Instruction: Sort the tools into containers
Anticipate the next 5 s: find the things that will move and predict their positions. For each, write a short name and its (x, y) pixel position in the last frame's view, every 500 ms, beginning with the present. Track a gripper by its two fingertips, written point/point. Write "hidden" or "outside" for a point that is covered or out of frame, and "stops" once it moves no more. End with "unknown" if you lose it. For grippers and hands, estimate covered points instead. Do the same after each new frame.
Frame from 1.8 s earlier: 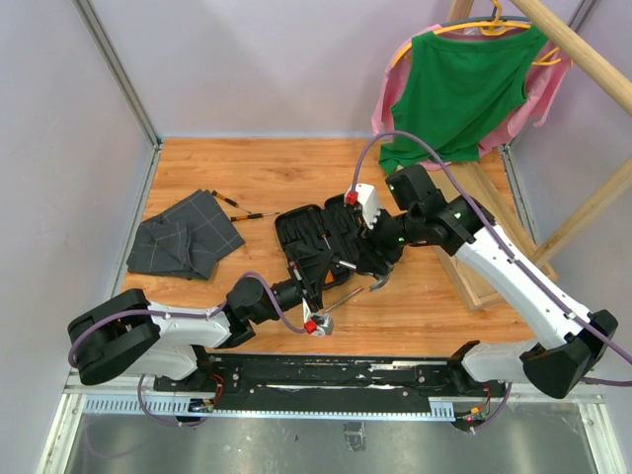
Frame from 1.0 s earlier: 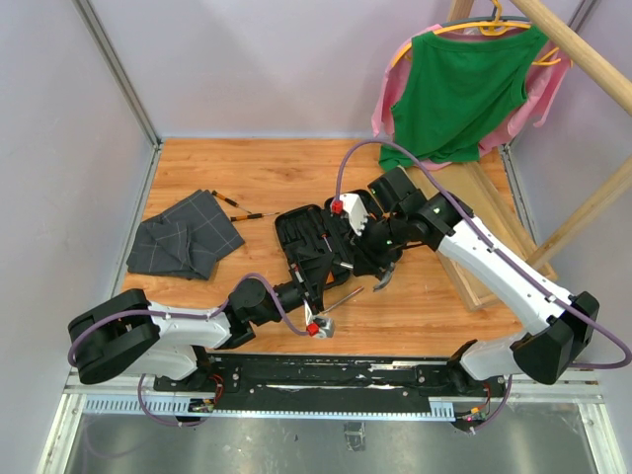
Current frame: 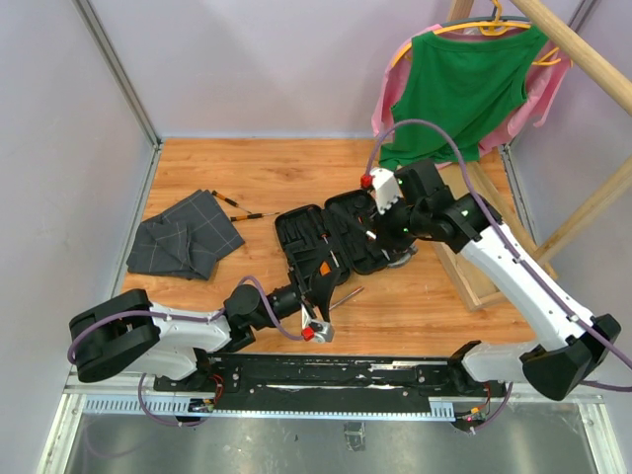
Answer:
claw hammer: (375, 237) (391, 229) (392, 226) (383, 227) (373, 227) (366, 229) (359, 236) stops
robot's left gripper: (332, 247)/(342, 271) (304, 235)/(329, 263) (282, 217)/(318, 234) (267, 234)/(300, 236) (274, 258)/(307, 256) (265, 244)/(298, 241) (263, 245)/(295, 242) (264, 245)/(297, 242) (265, 250)/(297, 247) stops
robot's right gripper: (377, 244)/(380, 242) (401, 234)/(404, 233) (397, 236)/(399, 235) (384, 239)/(387, 238) (378, 233)/(381, 232) (370, 233)/(373, 233) (361, 244)/(364, 243) (361, 242)/(363, 241) (359, 243)/(366, 240) (364, 244)/(375, 241) (368, 247)/(383, 244)

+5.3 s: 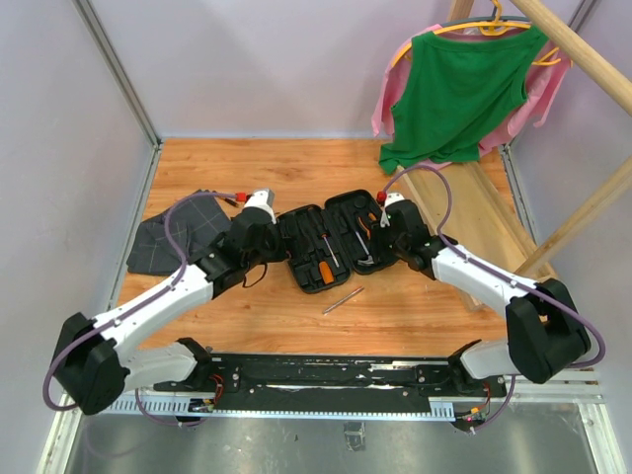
claw hammer: (357, 237) (357, 237) (357, 237) (355, 238) (344, 246) stops
black tool case: (339, 241) (339, 241) (339, 241) (337, 242) (328, 247) stops
robot's left gripper: (276, 244)/(308, 241) (285, 242)/(316, 239) (289, 236)/(321, 233) (289, 236)/(321, 233) (287, 236)/(319, 233) (297, 223)/(329, 220) (313, 216)/(341, 213) (320, 217)/(343, 215) (323, 217)/(341, 215) (329, 220)/(340, 219) (329, 216)/(339, 215)
robot's right gripper: (371, 250)/(382, 248) (380, 241)/(399, 239) (378, 225)/(396, 223) (375, 233)/(387, 230) (364, 245)/(377, 241) (366, 235)/(391, 227) (384, 232)/(418, 228) (367, 246)/(394, 242) (352, 263)/(362, 261) (352, 264)/(359, 263) (352, 266)/(359, 265)

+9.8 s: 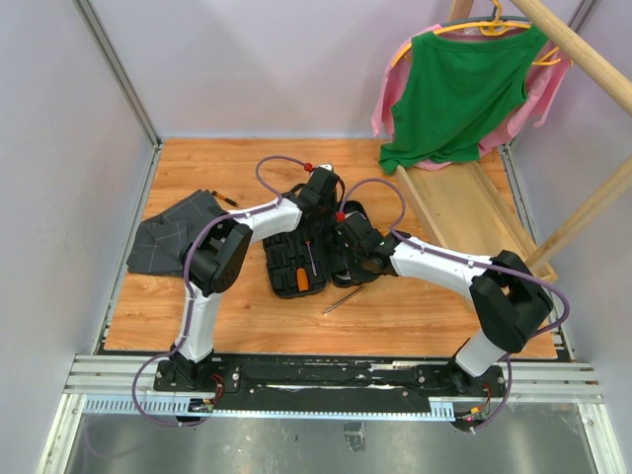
robot's left gripper: (330, 220)/(336, 219) (331, 219)/(337, 219) (329, 217)/(335, 216) (331, 218)/(338, 218) (335, 202)/(346, 202) (308, 213)/(321, 212) (262, 235)/(276, 232) (257, 237)/(270, 234) (255, 239)/(269, 236) (310, 277)/(324, 283) (320, 299)/(333, 307)
robot's right gripper: (353, 276)/(357, 275) (354, 280)/(357, 279) (348, 276)/(351, 275) (350, 271)/(354, 270) (355, 261)/(362, 259) (360, 263)/(368, 261) (370, 259)/(379, 257) (384, 268)/(391, 267) (389, 268)/(403, 266) stops

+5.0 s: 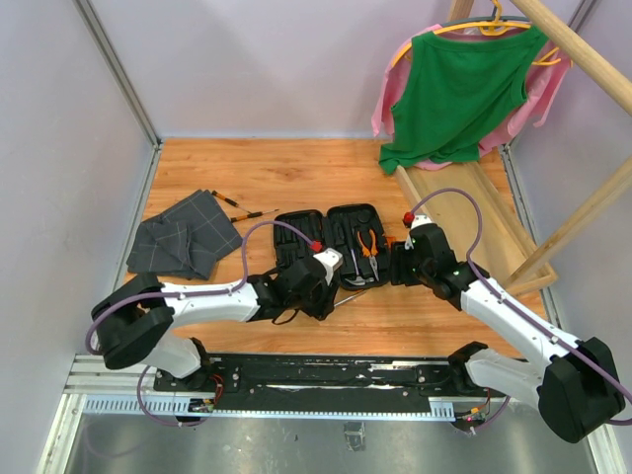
slim silver and orange utility knife: (344, 301) (344, 301) (343, 294) (343, 287) (344, 280) (347, 273) (336, 286) (330, 282) (322, 282) (320, 279) (328, 265)
robot's left gripper: (320, 299)/(333, 308) (325, 302)/(334, 309) (334, 307)/(335, 308) (335, 294)/(336, 295) (332, 283)/(333, 284) (334, 277)/(335, 279) (316, 288)/(316, 289) (311, 282)/(310, 283) (312, 284)/(311, 285) (311, 285)/(311, 286) (315, 278)/(310, 297)
robot's right gripper: (390, 272)/(404, 270) (390, 272)/(404, 270) (392, 270)/(406, 268) (385, 268)/(400, 264) (384, 262)/(400, 255) (365, 282)/(376, 266) (356, 284)/(362, 263) (338, 293)/(342, 268) (335, 289)/(339, 264) (335, 284)/(335, 279) (339, 278)/(340, 274)

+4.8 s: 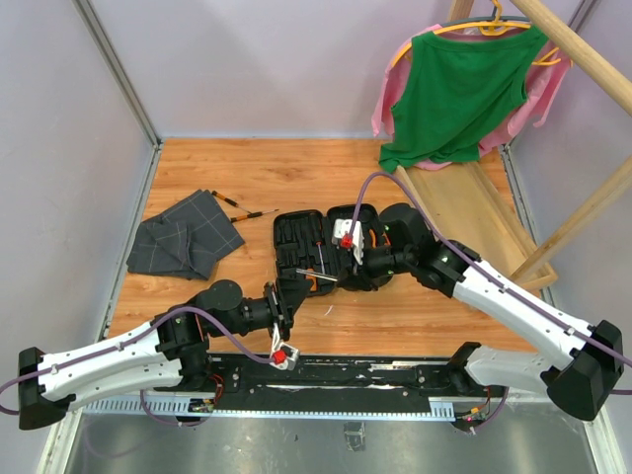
slim silver and orange utility knife: (320, 276) (337, 254) (354, 242) (367, 237) (370, 236) (363, 235) (352, 242) (345, 242) (341, 236) (339, 242) (339, 244)
robot's left gripper: (313, 282)/(311, 290) (314, 272)/(312, 301) (316, 251)/(328, 293) (299, 233)/(332, 255) (262, 233)/(292, 229) (246, 243)/(274, 230) (232, 247)/(263, 235) (232, 237)/(265, 227) stops
robot's right gripper: (336, 284)/(337, 280) (349, 266)/(351, 262) (368, 257)/(371, 255) (375, 253)/(378, 252) (376, 251)/(380, 251) (368, 250)/(372, 250) (351, 253)/(355, 253) (343, 249)/(346, 249) (340, 247)/(344, 246) (340, 250)/(345, 250) (340, 253)/(347, 253)

